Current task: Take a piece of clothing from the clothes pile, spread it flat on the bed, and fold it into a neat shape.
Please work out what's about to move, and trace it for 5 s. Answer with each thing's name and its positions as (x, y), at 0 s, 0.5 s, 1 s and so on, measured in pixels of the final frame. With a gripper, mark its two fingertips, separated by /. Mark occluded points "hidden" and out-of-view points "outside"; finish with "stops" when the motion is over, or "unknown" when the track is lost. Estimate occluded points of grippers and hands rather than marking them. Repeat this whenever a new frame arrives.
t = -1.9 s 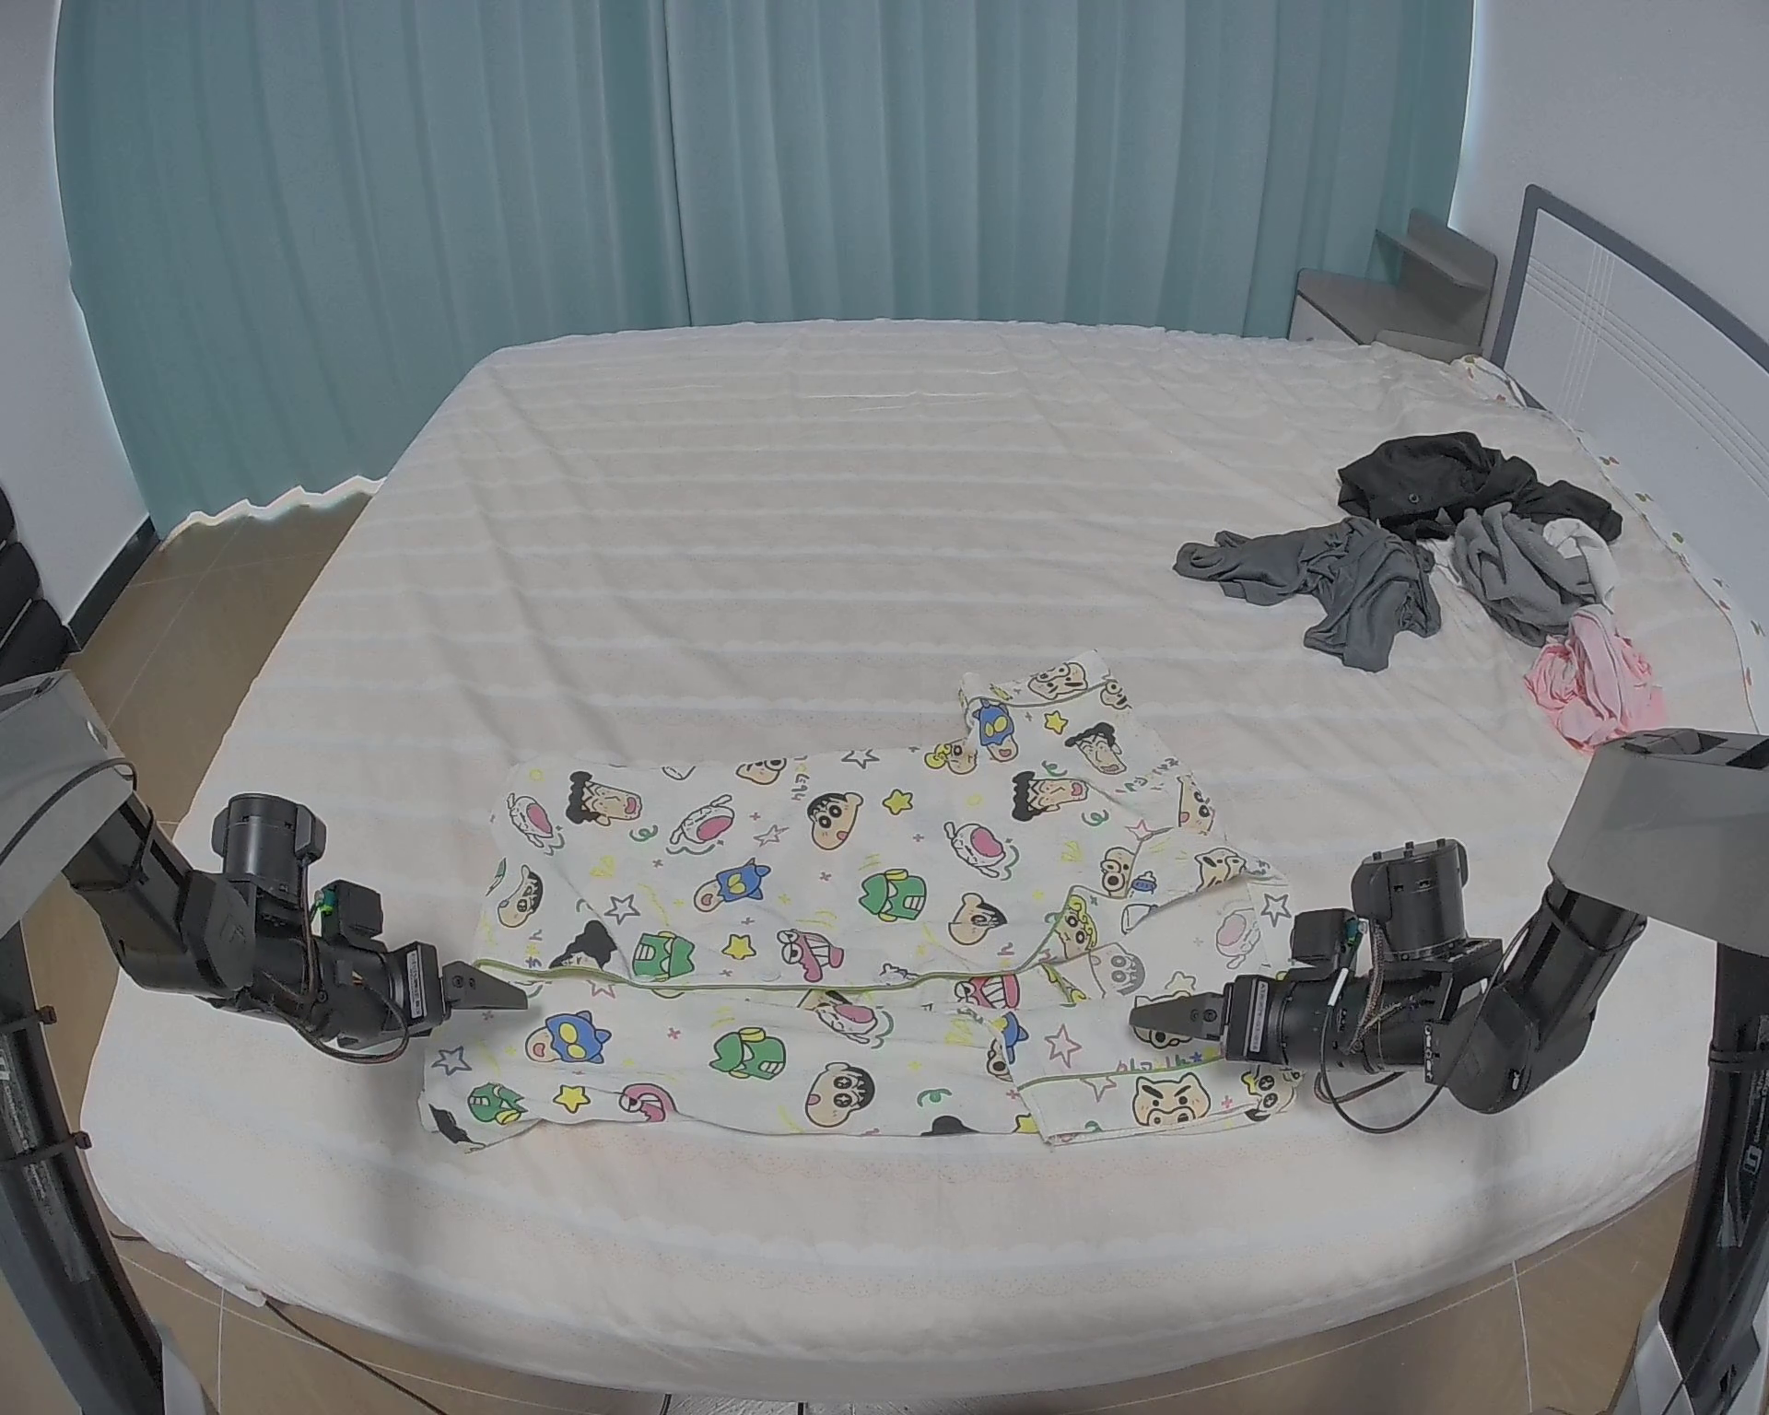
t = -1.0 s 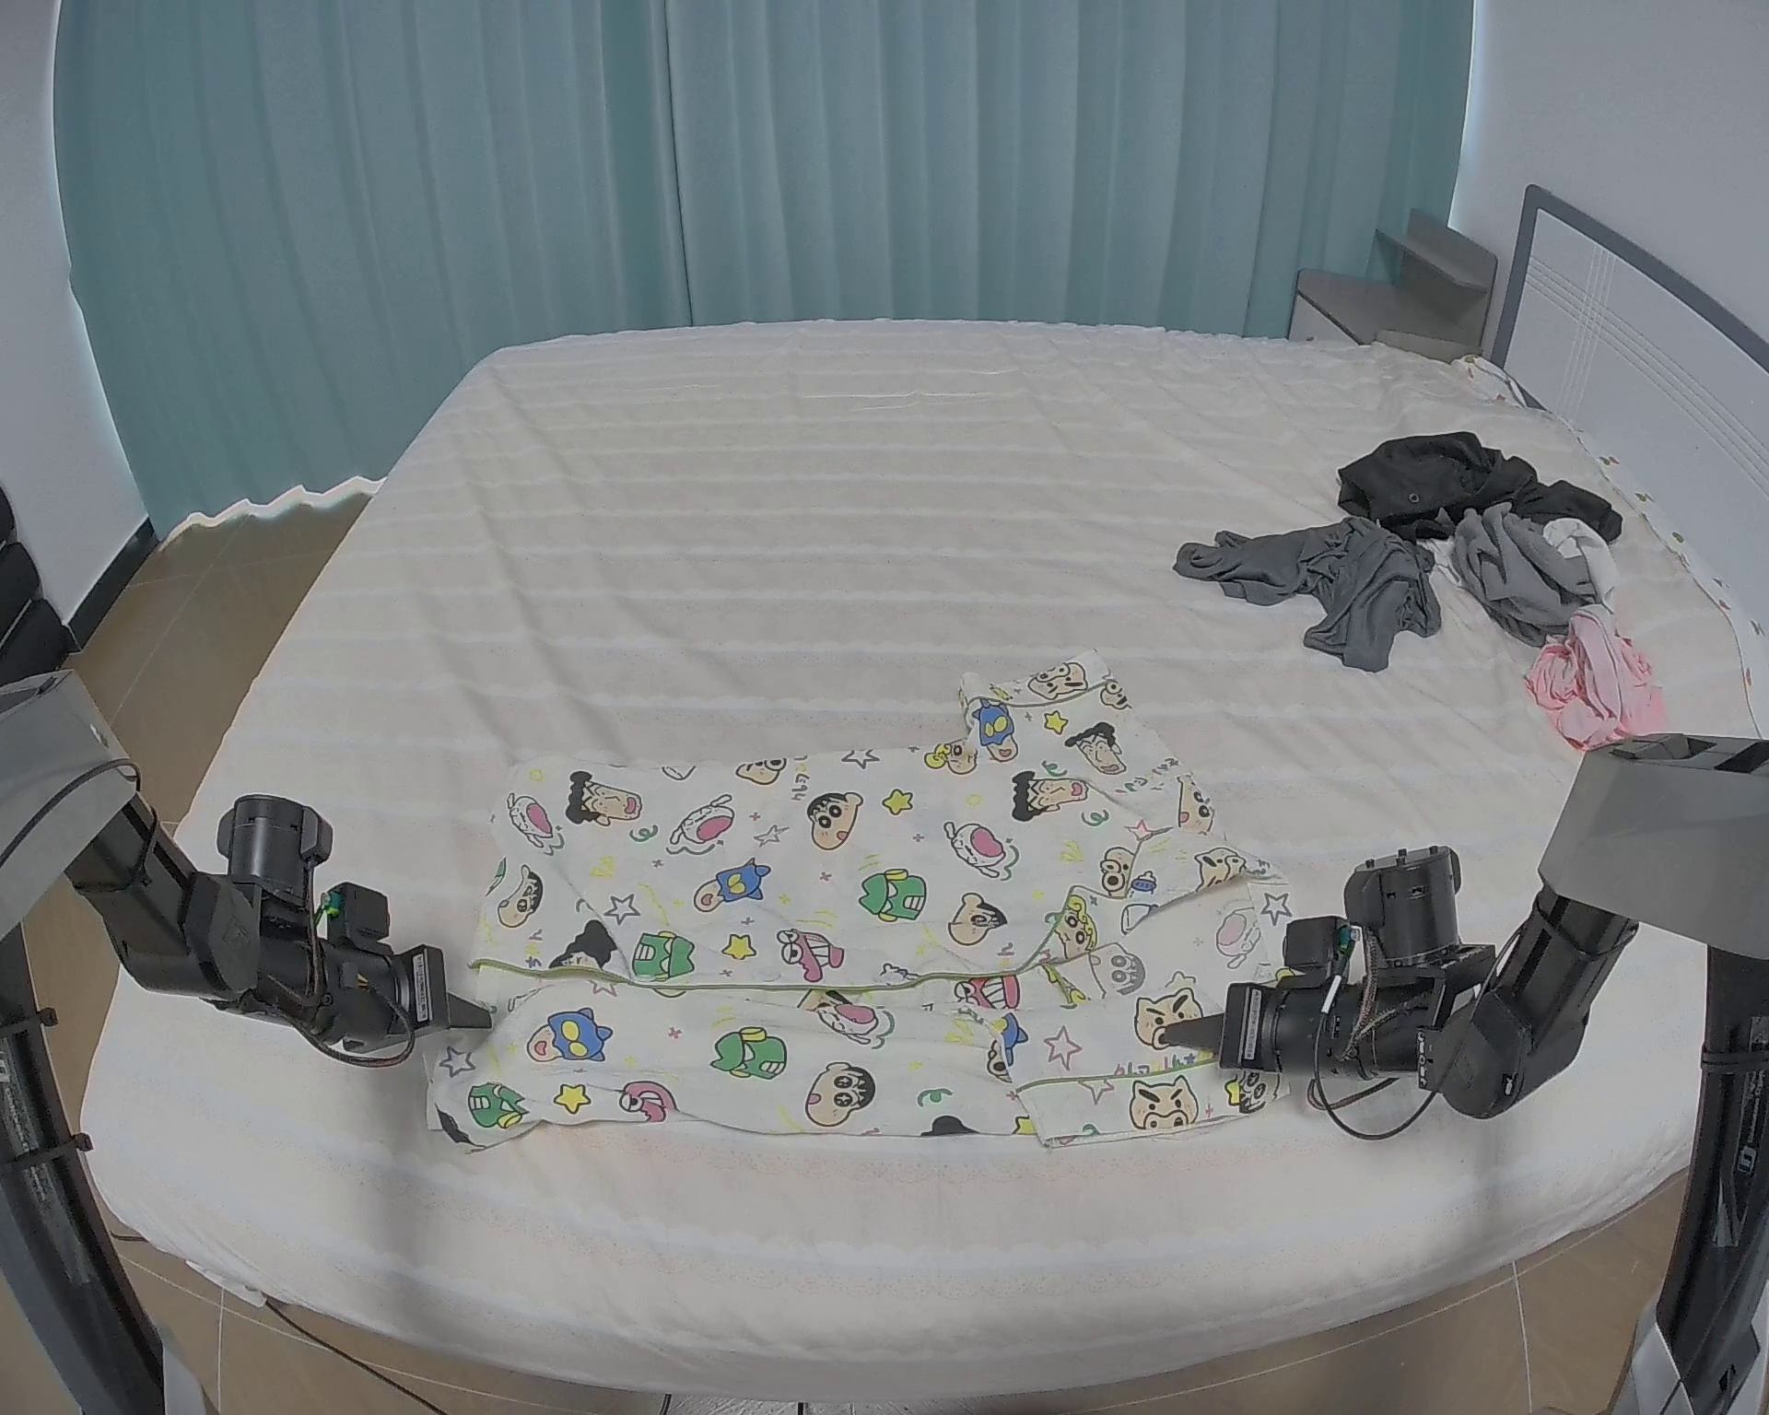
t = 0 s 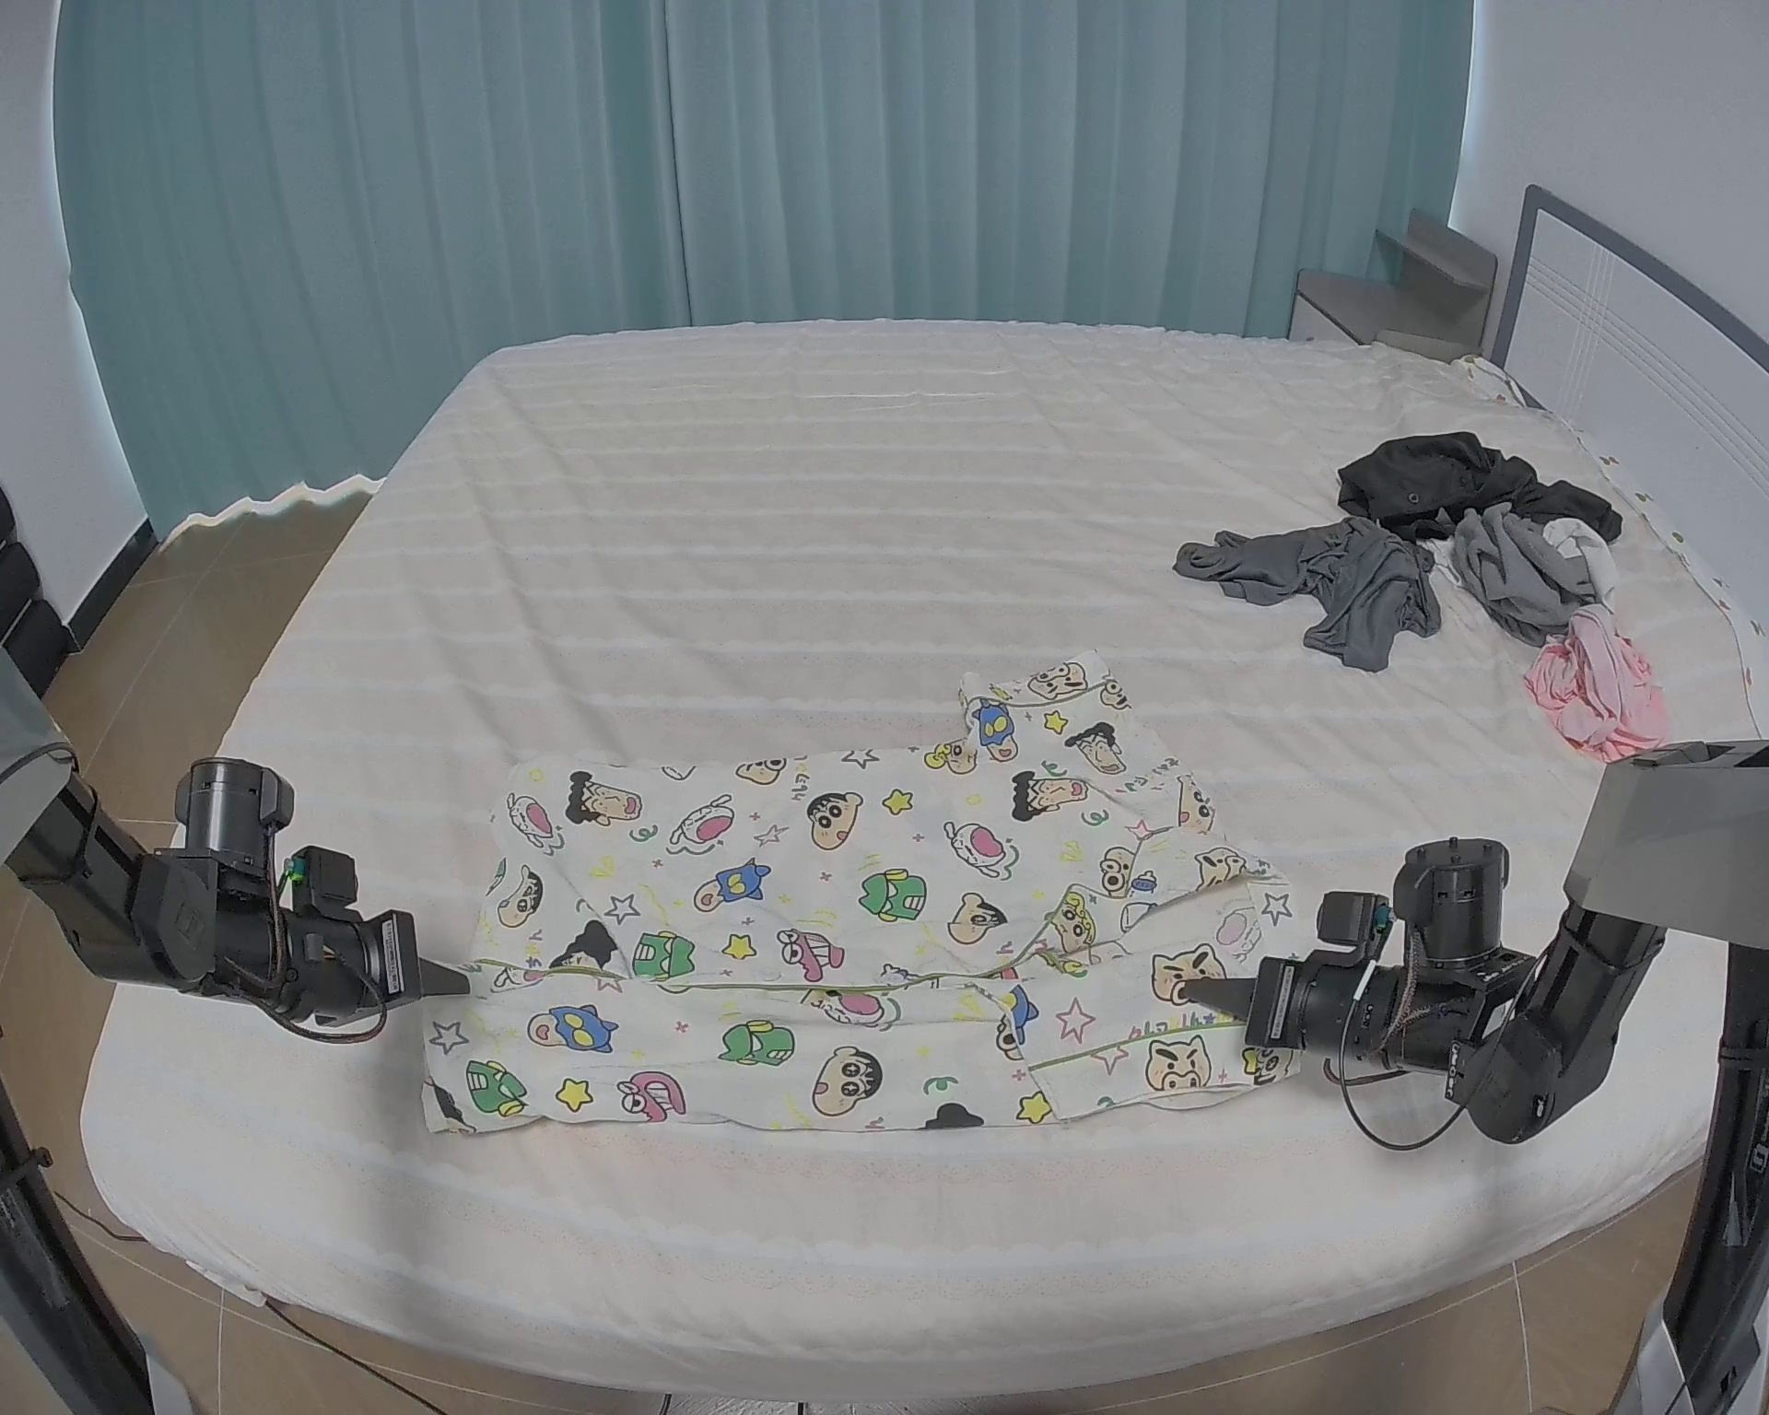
white cartoon-print shirt: (874, 923) (874, 917) (874, 913) (877, 914) (882, 917) (882, 917) (882, 917) (882, 917) (882, 917) (884, 991) (884, 1024)
robot's left gripper: (454, 980)/(457, 978) (437, 914)/(441, 911) (437, 898)/(440, 896) (462, 908)/(466, 906) (427, 919)/(500, 857) (410, 927)/(480, 859) (397, 991)/(453, 908) (405, 1049)/(446, 955) (400, 1040)/(427, 926) stops
robot's right gripper: (1188, 973)/(1192, 973) (1203, 956)/(1207, 956) (1201, 948)/(1205, 949) (1192, 940)/(1196, 941) (1177, 929)/(1252, 944) (1190, 863)/(1268, 883) (1094, 911)/(1176, 939) (1115, 924)/(1189, 967) (1148, 883)/(1213, 940) (1211, 893)/(1269, 949) (1206, 905)/(1264, 957)

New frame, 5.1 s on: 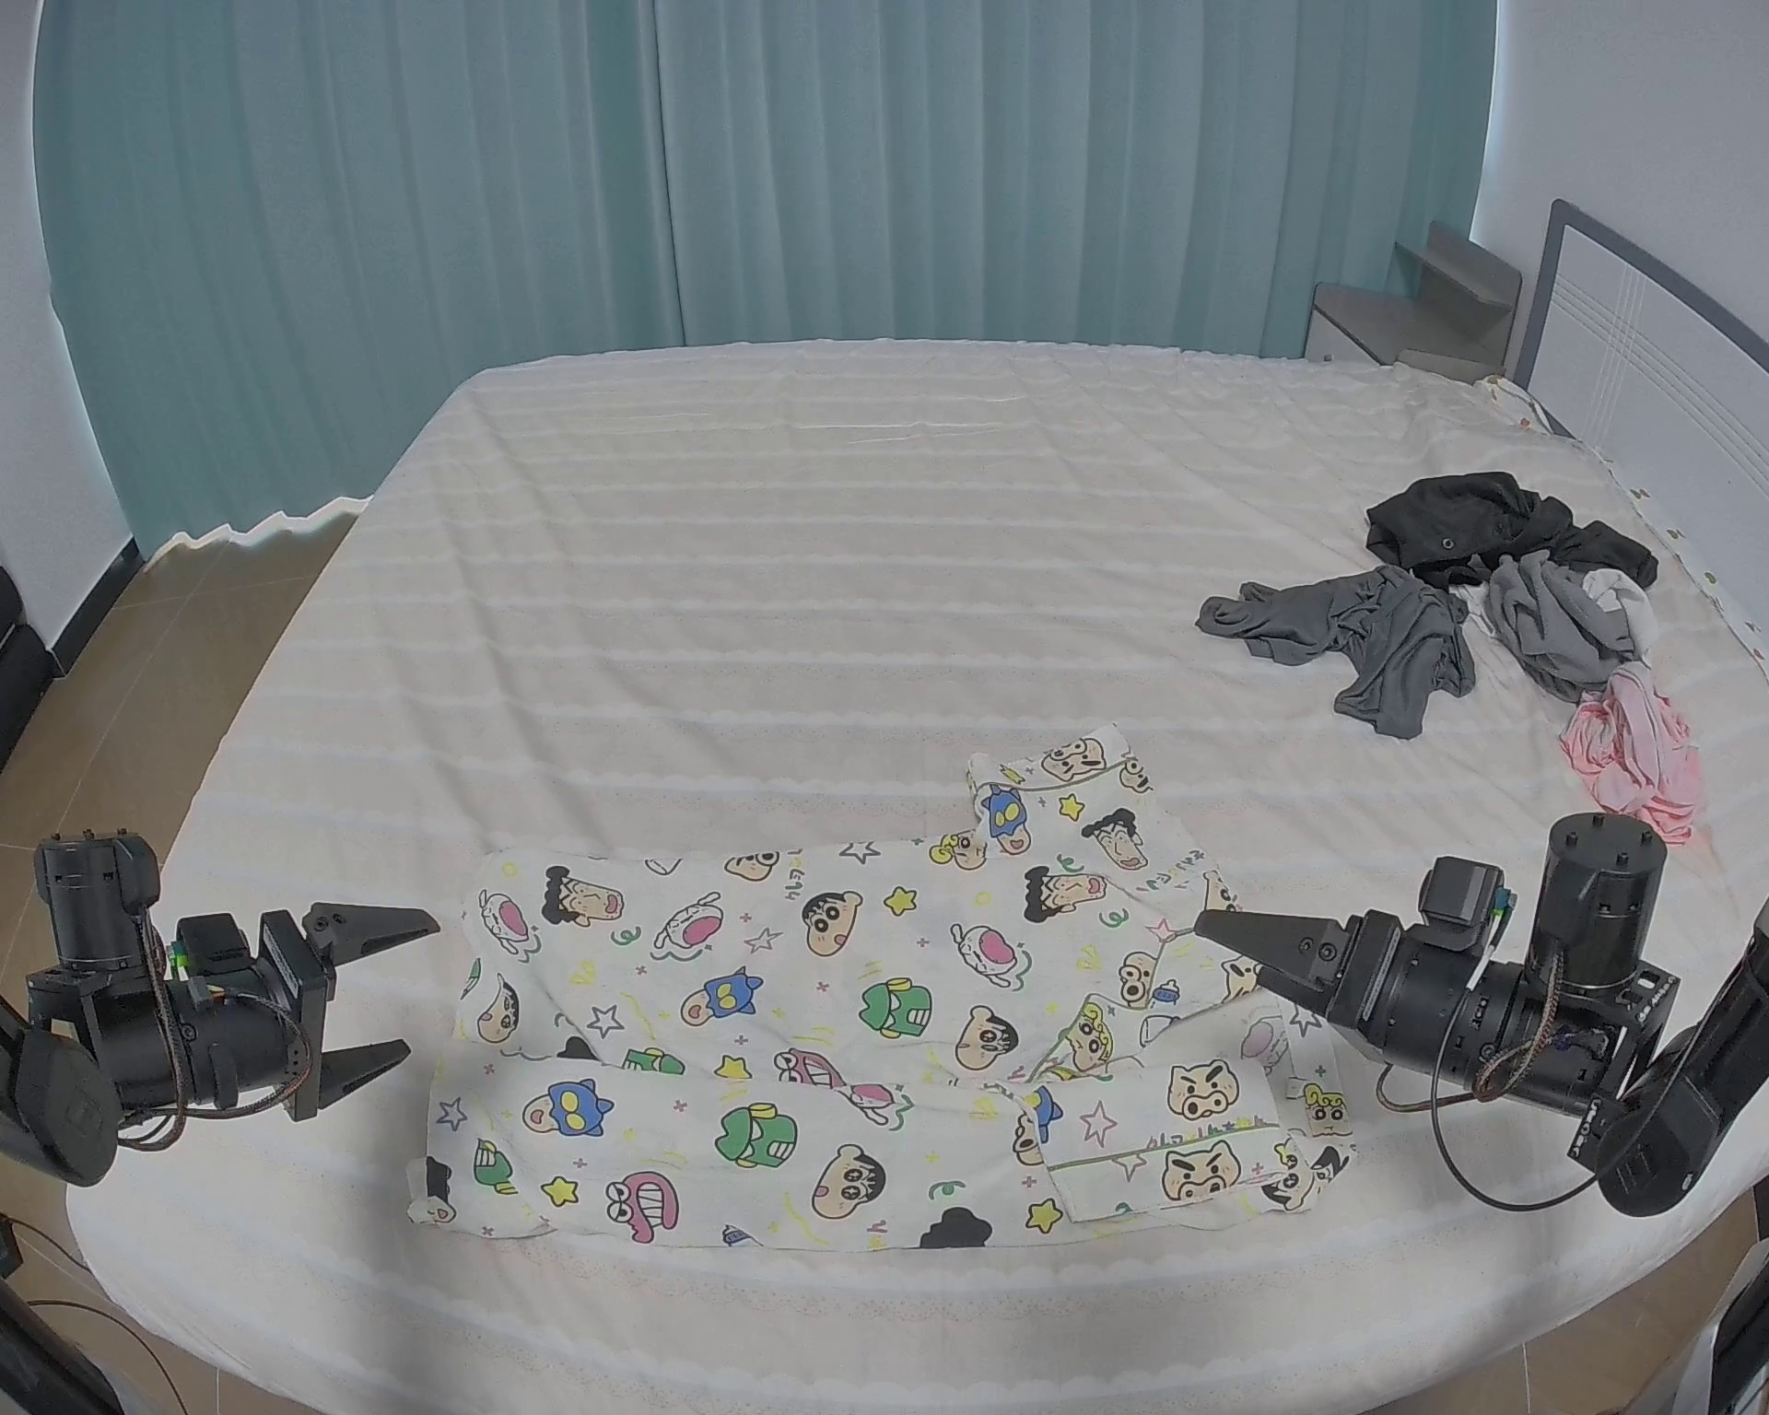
white cartoon-print shirt: (884, 1028) (905, 1029) (992, 1035) (1012, 1042) (1012, 1042) (1012, 1042) (1007, 1040) (1006, 1038) (1005, 1036) (1003, 1031) (1000, 1017)
robot's left gripper: (397, 1041)/(420, 923) (397, 1041)/(420, 922) (405, 991)/(431, 878) (472, 907)/(534, 820) (530, 895)/(612, 840) (598, 899)/(660, 861) (603, 869)/(607, 866) (599, 851)/(604, 848) (613, 842)/(617, 840) (600, 834)/(605, 831) (586, 811)/(591, 808)
robot's right gripper: (1206, 906)/(1263, 957) (1205, 907)/(1263, 958) (1197, 917)/(1256, 967) (1176, 934)/(1239, 982) (1182, 926)/(1246, 975) (1195, 885)/(1262, 937) (1217, 781)/(1303, 829) (1198, 780)/(1288, 815) (1185, 797)/(1241, 817) (1227, 781)/(1231, 783) (1251, 740)/(1255, 742)

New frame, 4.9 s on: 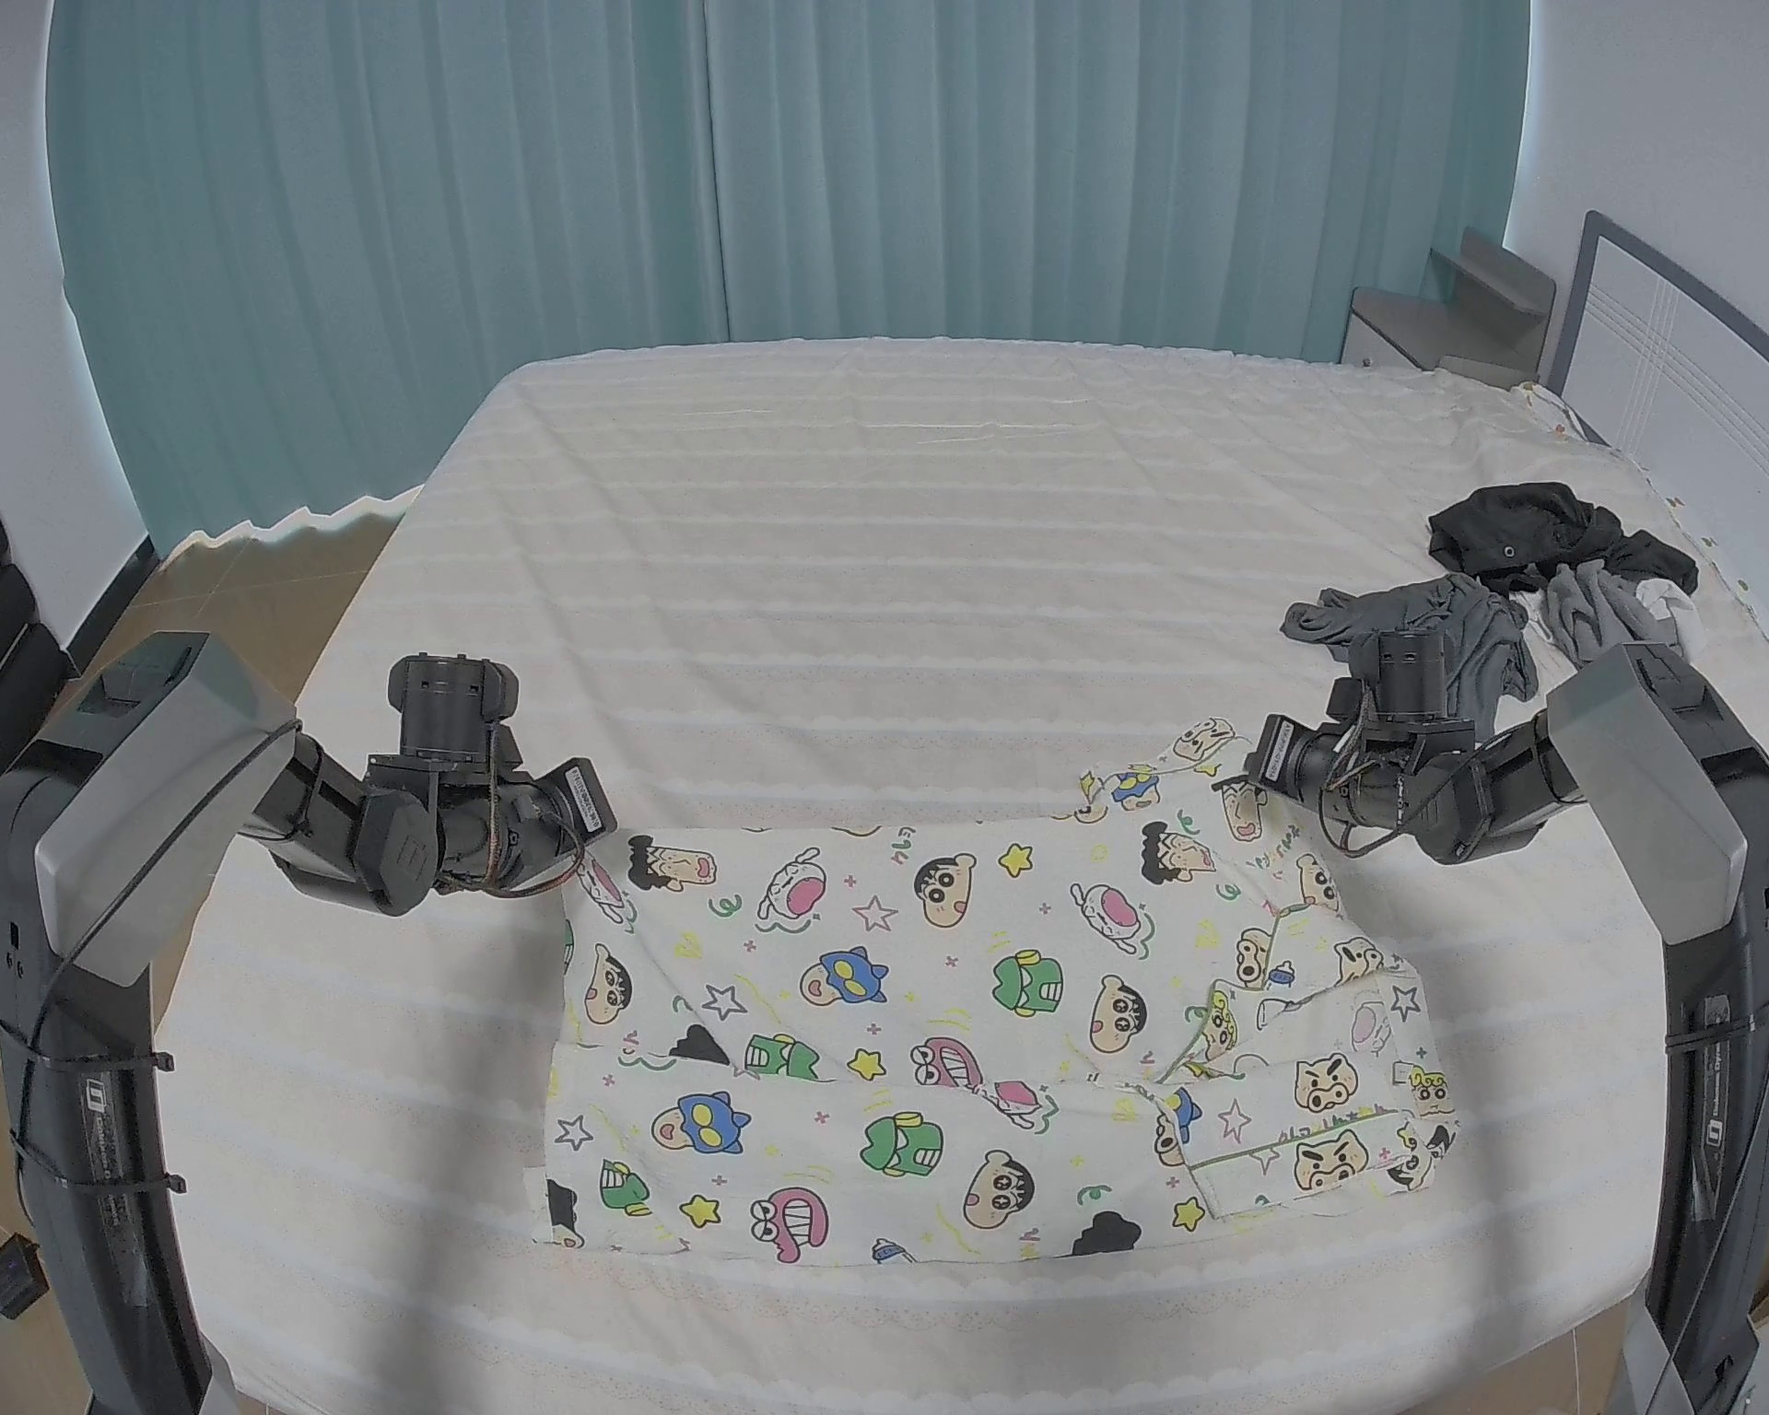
white cartoon-print shirt: (1001, 1020) (997, 1008) (994, 997) (992, 989) (991, 992) (986, 1008) (985, 1032) (989, 1054) (993, 1068) stops
robot's left gripper: (587, 815)/(592, 812) (581, 797)/(586, 794) (576, 770)/(581, 767) (576, 758)/(581, 755) (576, 767)/(581, 764) (567, 790)/(573, 787) (565, 823)/(571, 821) (558, 908)/(563, 906) (564, 981)/(570, 980) (586, 1022)/(591, 1021) (527, 1042)/(637, 1021)
robot's right gripper: (1248, 749)/(1252, 751) (1258, 718)/(1262, 720) (1260, 701)/(1264, 703) (1272, 688)/(1276, 690) (1271, 696)/(1274, 698) (1289, 729)/(1292, 731) (1314, 796)/(1317, 798) (1314, 911)/(1318, 912) (1319, 975)/(1322, 976) (1324, 986)/(1336, 989) (1303, 969)/(1380, 987)

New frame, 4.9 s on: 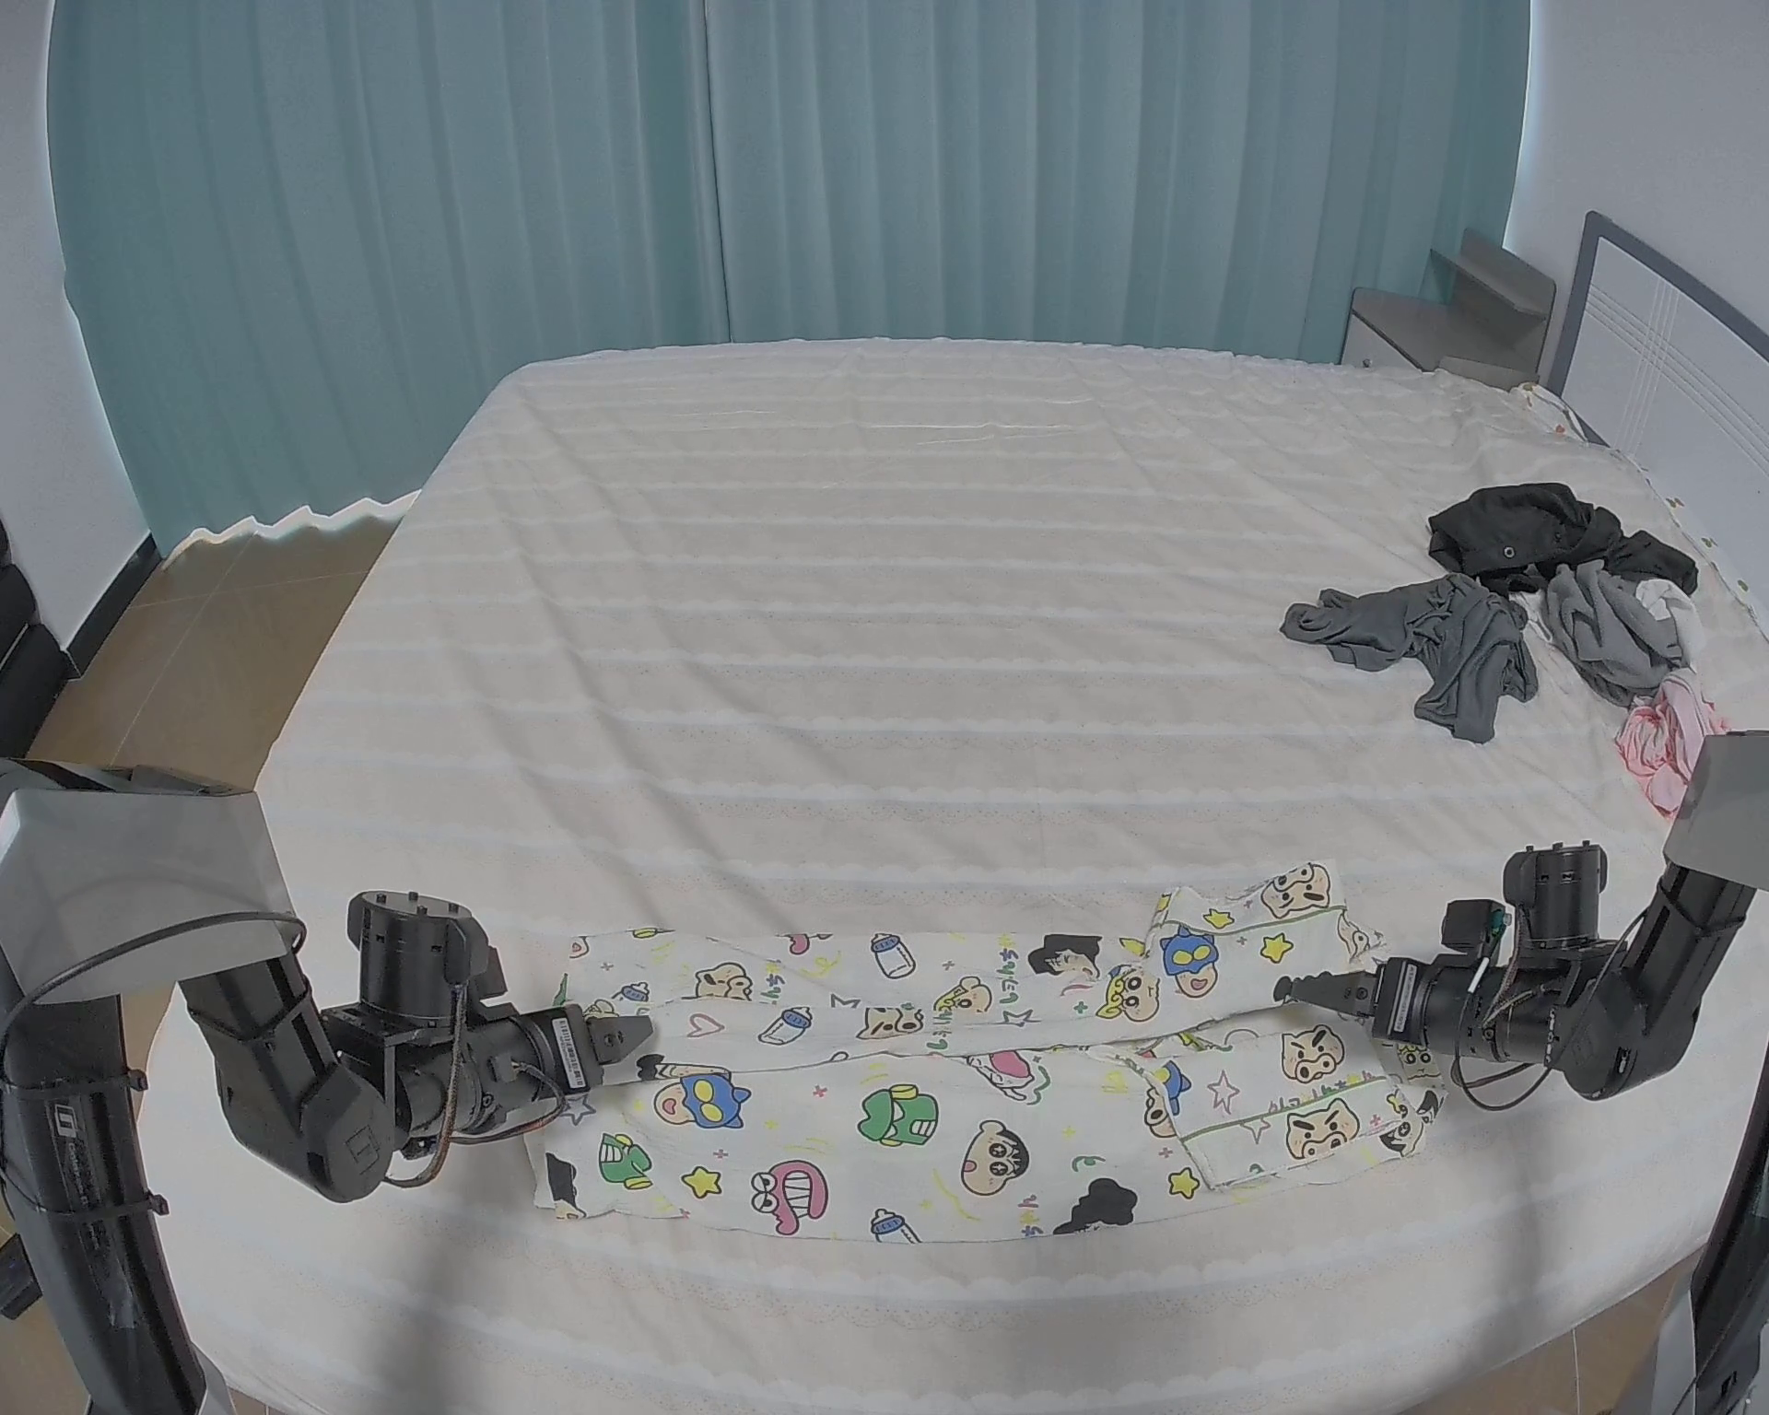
robot's left gripper: (535, 1037)/(638, 1017) (501, 1005)/(598, 953) (493, 1024)/(538, 912) (489, 1056)/(521, 943) (492, 1077)/(525, 968) (494, 1083)/(527, 974) (496, 1087)/(531, 979) (497, 1097)/(532, 989) (497, 1094)/(533, 988) (485, 999)/(541, 908) (537, 971)/(606, 891)
robot's right gripper: (1297, 975)/(1373, 993) (1322, 907)/(1397, 931) (1212, 837)/(1291, 883) (1208, 926)/(1285, 972) (1203, 922)/(1282, 969) (1113, 854)/(1198, 902) (1093, 899)/(1181, 944) (1180, 851)/(1260, 905) (1231, 894)/(1307, 951) (1306, 873)/(1368, 943) (1315, 912)/(1367, 975)

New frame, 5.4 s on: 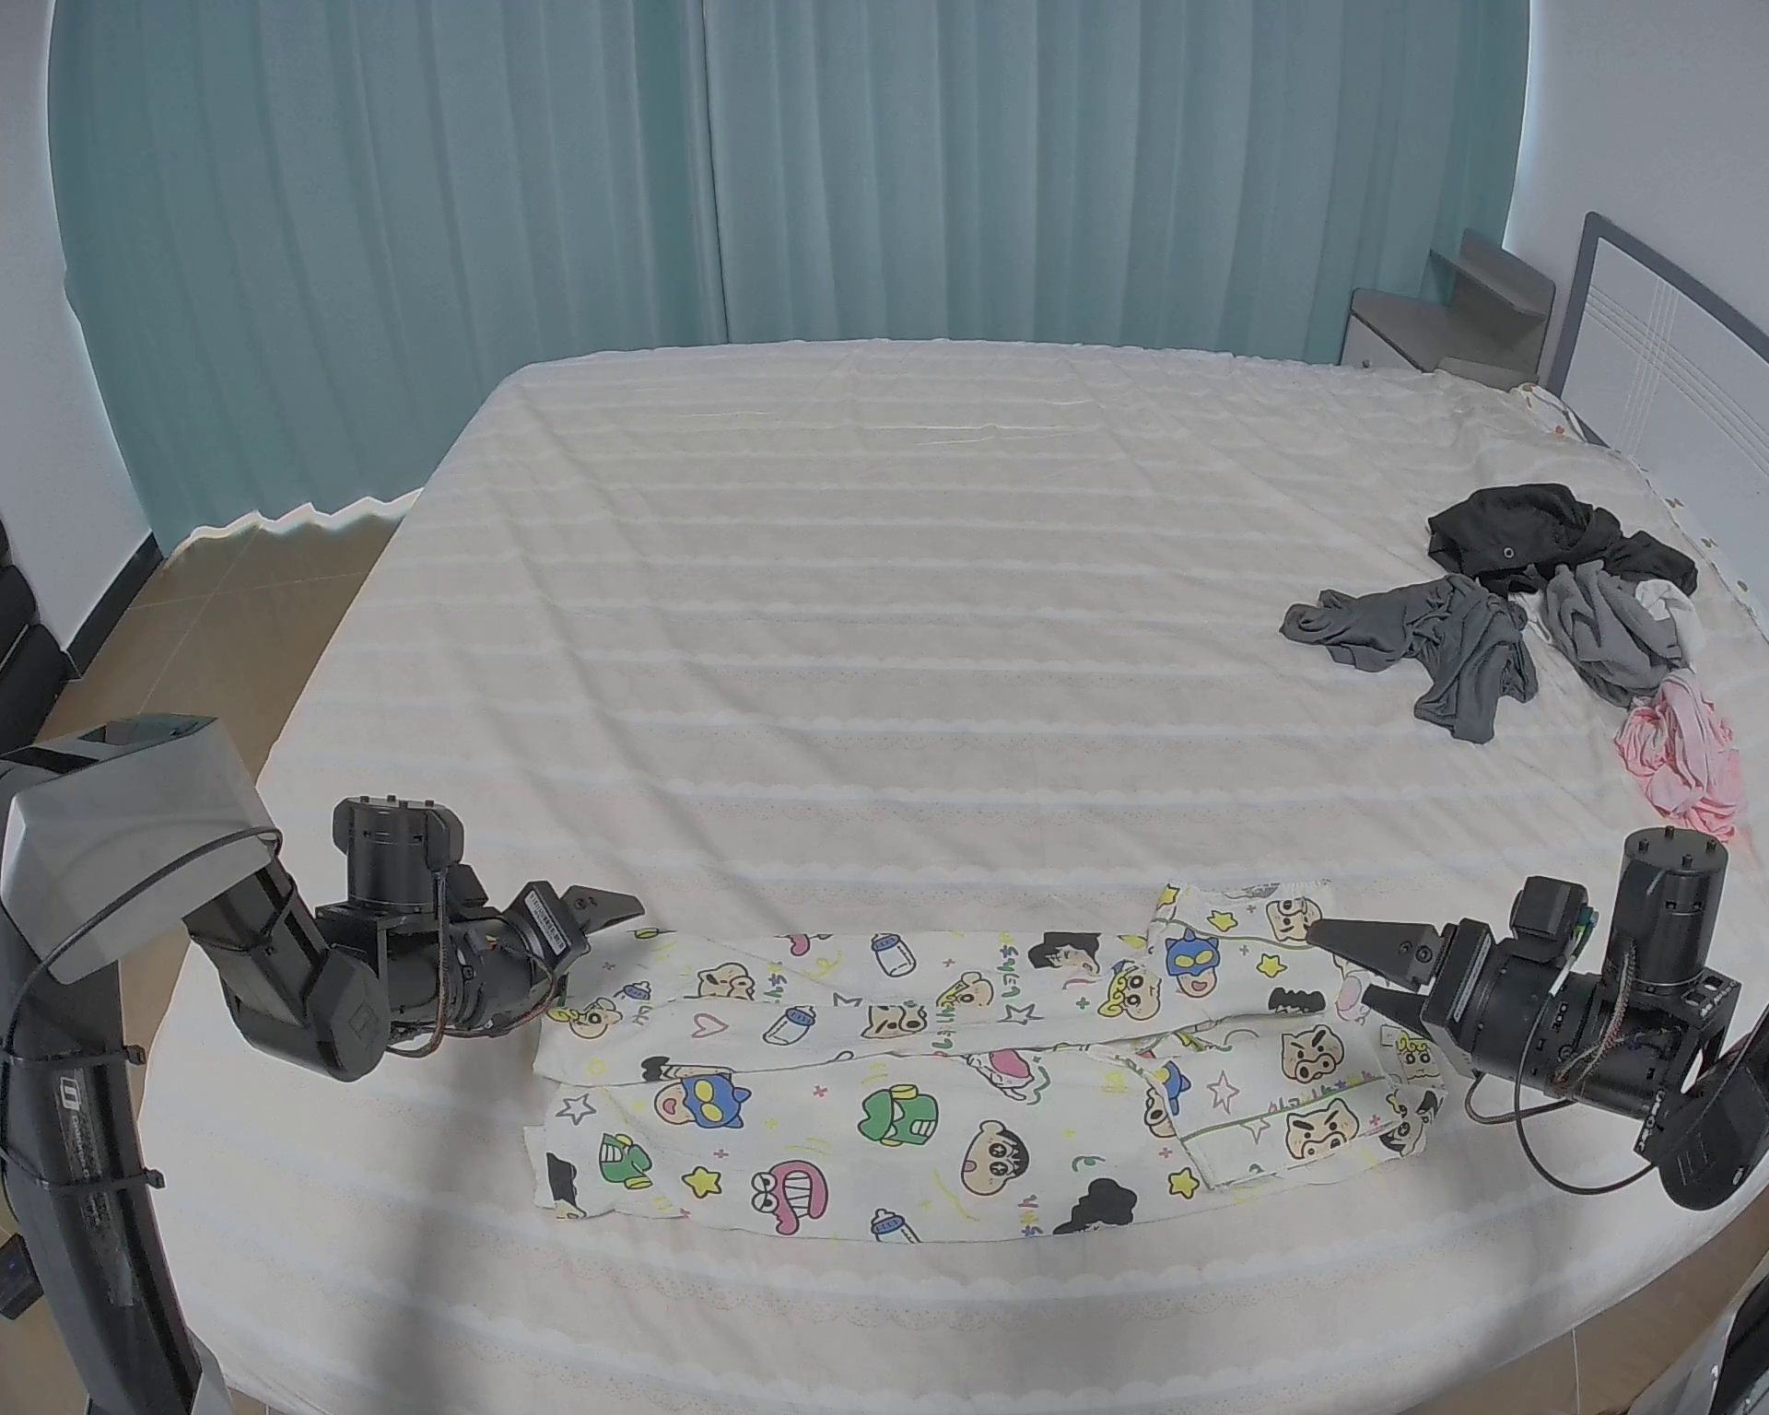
white cartoon-print shirt: (995, 1070) (993, 1067) (988, 1062) (988, 1060) (990, 1058) (988, 1058) (987, 1058) (985, 1057) (980, 1053) (974, 1047) (966, 1039)
robot's left gripper: (565, 973)/(630, 901) (586, 941)/(590, 937) (574, 898)/(578, 894) (566, 829)/(570, 825) (592, 887)/(596, 884) (549, 921)/(579, 899) (527, 954)/(603, 893) (581, 938)/(600, 924) (576, 904)/(580, 901) (564, 838)/(568, 835) (554, 798)/(558, 795)
robot's right gripper: (1316, 917)/(1368, 979) (1315, 921)/(1367, 983) (1315, 924)/(1367, 986) (1311, 928)/(1363, 988) (1306, 935)/(1359, 994) (1304, 940)/(1357, 999) (1302, 947)/(1356, 1005) (1301, 950)/(1354, 1008) (1299, 954)/(1352, 1011) (1255, 980)/(1310, 1027) (1085, 1045)/(1167, 1066)

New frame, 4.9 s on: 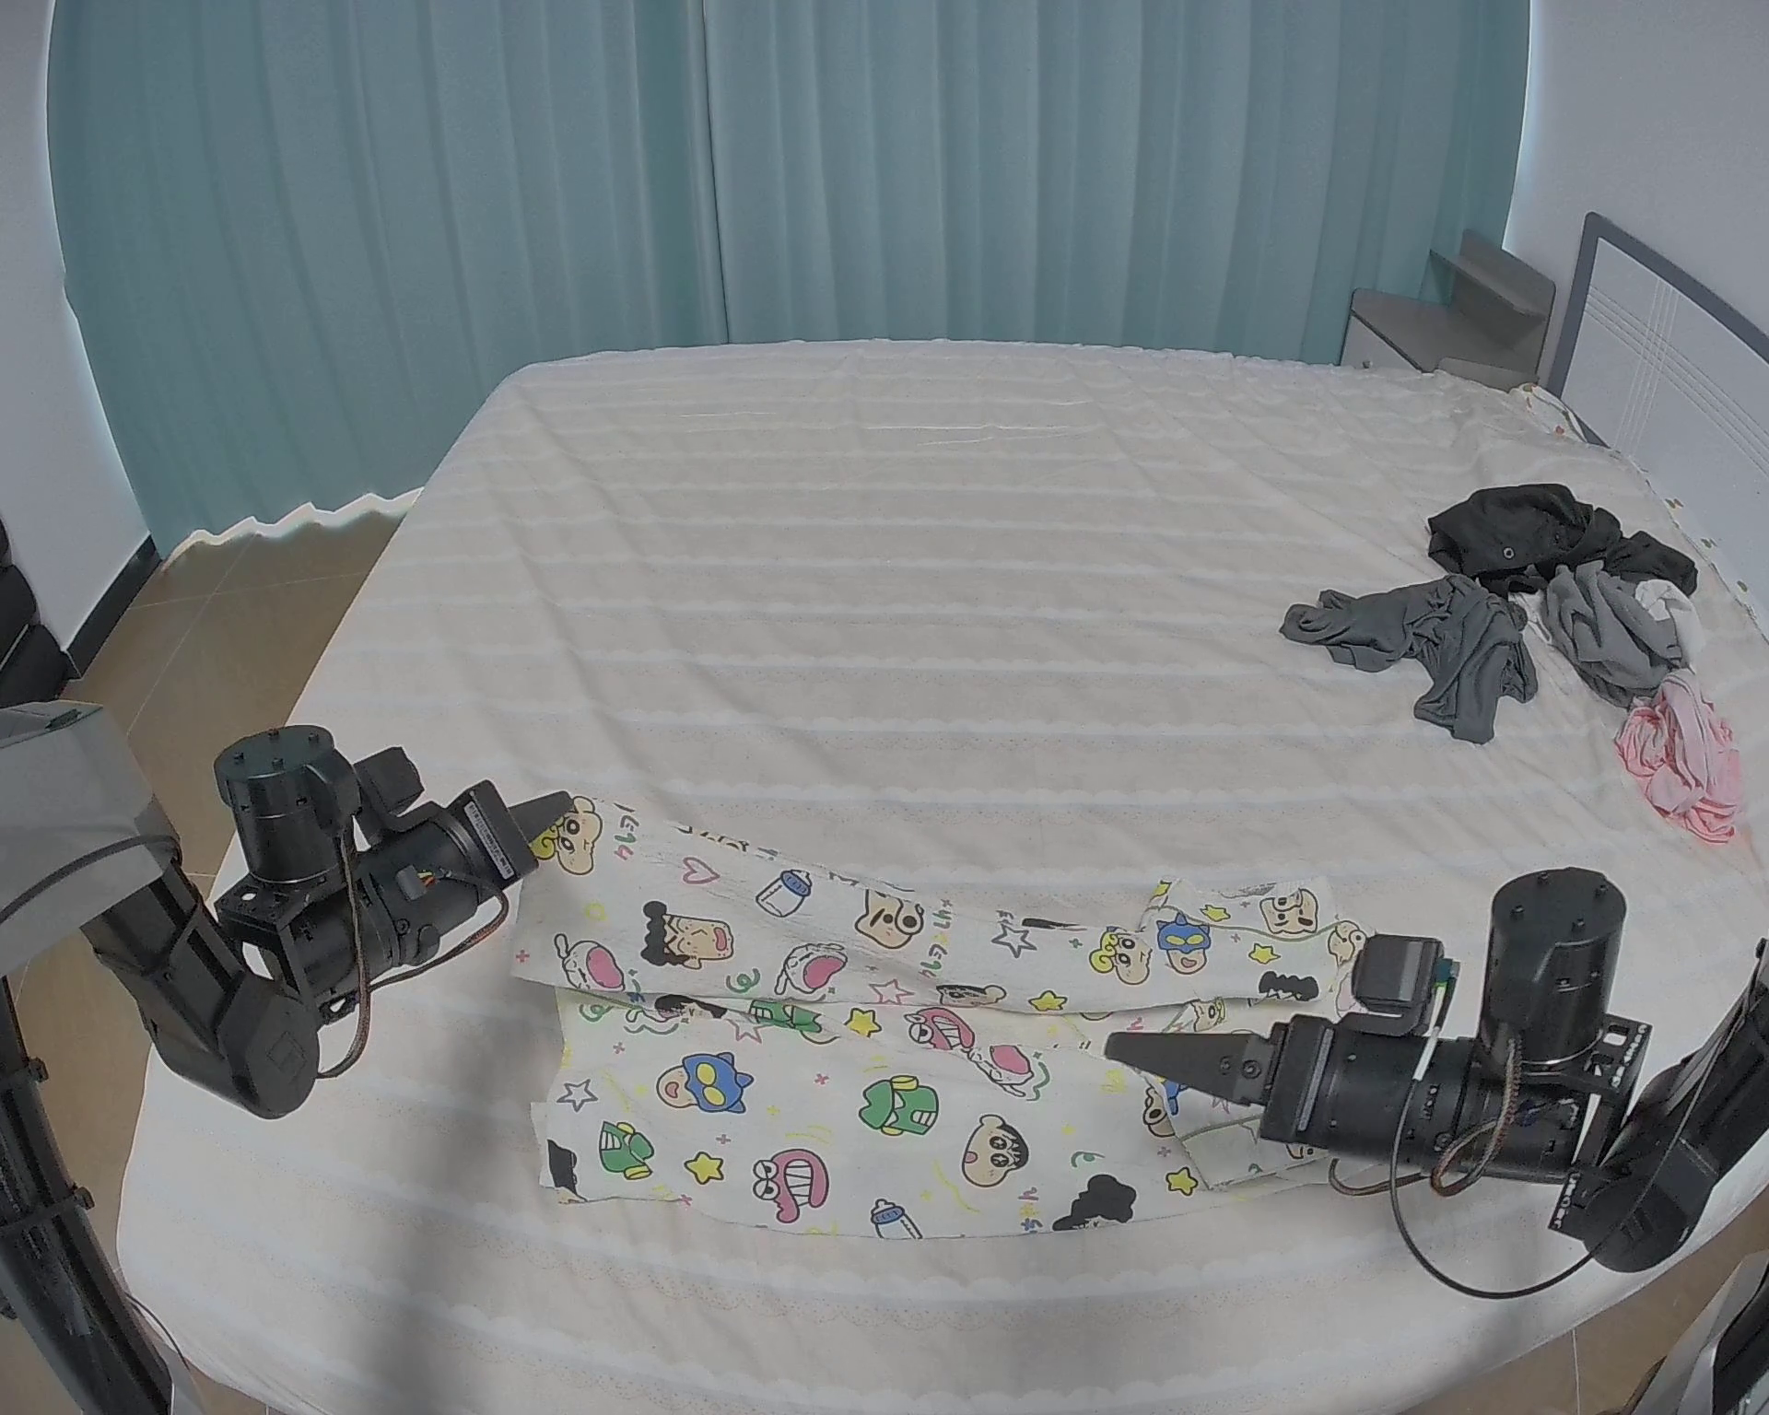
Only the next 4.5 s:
robot's left gripper: (553, 796)/(556, 793) (566, 832)/(570, 830) (566, 829)/(570, 827) (552, 812)/(556, 810) (556, 818)/(559, 816) (548, 809)/(551, 807) (544, 812)/(548, 810) (557, 811)/(561, 809) (570, 819)/(573, 817) (559, 809)/(563, 807)
robot's right gripper: (1117, 1028)/(1193, 1054) (1048, 1070)/(1136, 1087) (907, 1073)/(1021, 1089) (800, 1065)/(932, 1056) (727, 1037)/(862, 1018) (754, 1014)/(885, 998) (761, 980)/(888, 968) (756, 971)/(882, 962) (737, 938)/(862, 934) (744, 951)/(869, 948)

